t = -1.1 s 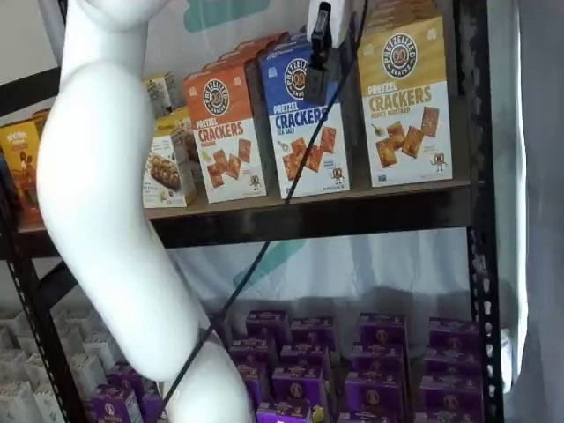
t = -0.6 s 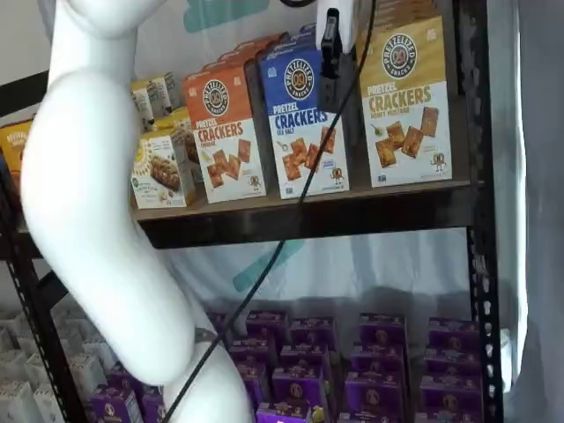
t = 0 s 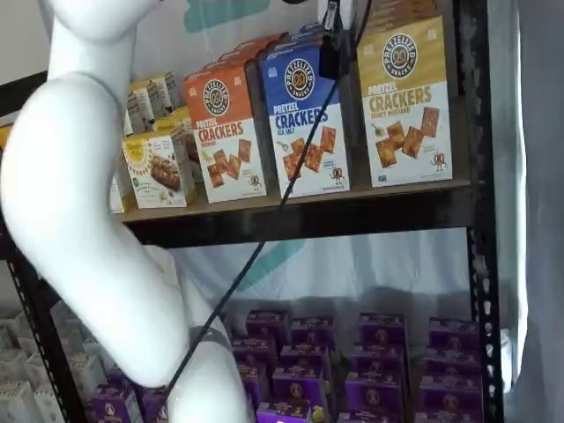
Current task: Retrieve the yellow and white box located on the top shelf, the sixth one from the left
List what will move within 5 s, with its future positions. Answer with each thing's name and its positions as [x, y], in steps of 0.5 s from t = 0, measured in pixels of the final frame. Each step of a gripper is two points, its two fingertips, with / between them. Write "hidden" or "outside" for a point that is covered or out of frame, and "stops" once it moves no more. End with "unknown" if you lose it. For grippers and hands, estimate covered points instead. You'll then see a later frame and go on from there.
gripper: [329, 73]/[342, 31] [339, 59]/[349, 6] [346, 60]/[355, 12] [362, 58]/[370, 13] [366, 53]/[374, 10] [370, 55]/[376, 14] [378, 66]/[383, 26] [380, 62]/[385, 28] [384, 65]/[386, 36] [383, 70]/[385, 42] [382, 69]/[384, 45]

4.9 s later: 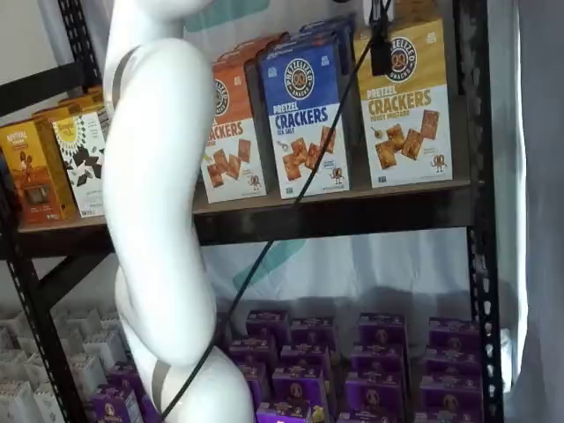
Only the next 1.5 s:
yellow and white pretzel cracker box: [405, 106] [404, 106] [397, 101] [385, 114]
gripper: [382, 69]/[385, 44] [382, 67]/[384, 46] [375, 61]/[378, 39] [364, 66]/[368, 46]

